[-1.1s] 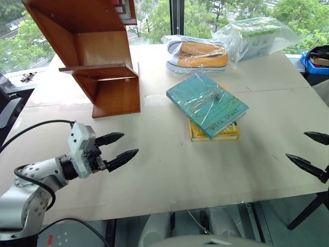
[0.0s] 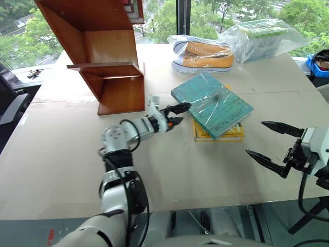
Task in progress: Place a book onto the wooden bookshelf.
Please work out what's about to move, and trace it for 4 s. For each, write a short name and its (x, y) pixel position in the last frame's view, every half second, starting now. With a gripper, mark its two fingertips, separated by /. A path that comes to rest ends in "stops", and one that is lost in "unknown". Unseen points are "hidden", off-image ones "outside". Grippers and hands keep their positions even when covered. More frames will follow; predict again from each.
teal book in plastic wrap: (211, 104) (212, 104) (216, 103) (179, 82) (136, 56) (108, 48) (91, 58) (94, 58) (104, 57)
left gripper: (192, 104)/(184, 118) (196, 98)/(192, 112) (195, 100)/(194, 105) (166, 79)/(165, 85) (133, 54)/(132, 62) (111, 46)/(112, 55) (101, 52)/(108, 64) (128, 104)/(135, 119) (133, 132)/(144, 142)
right gripper: (261, 122)/(245, 150) (261, 125)/(243, 152) (266, 128)/(245, 153) (266, 110)/(247, 137) (267, 89)/(249, 117) (266, 74)/(250, 104) (263, 67)/(247, 99) (259, 56)/(243, 87) (279, 99)/(264, 124)

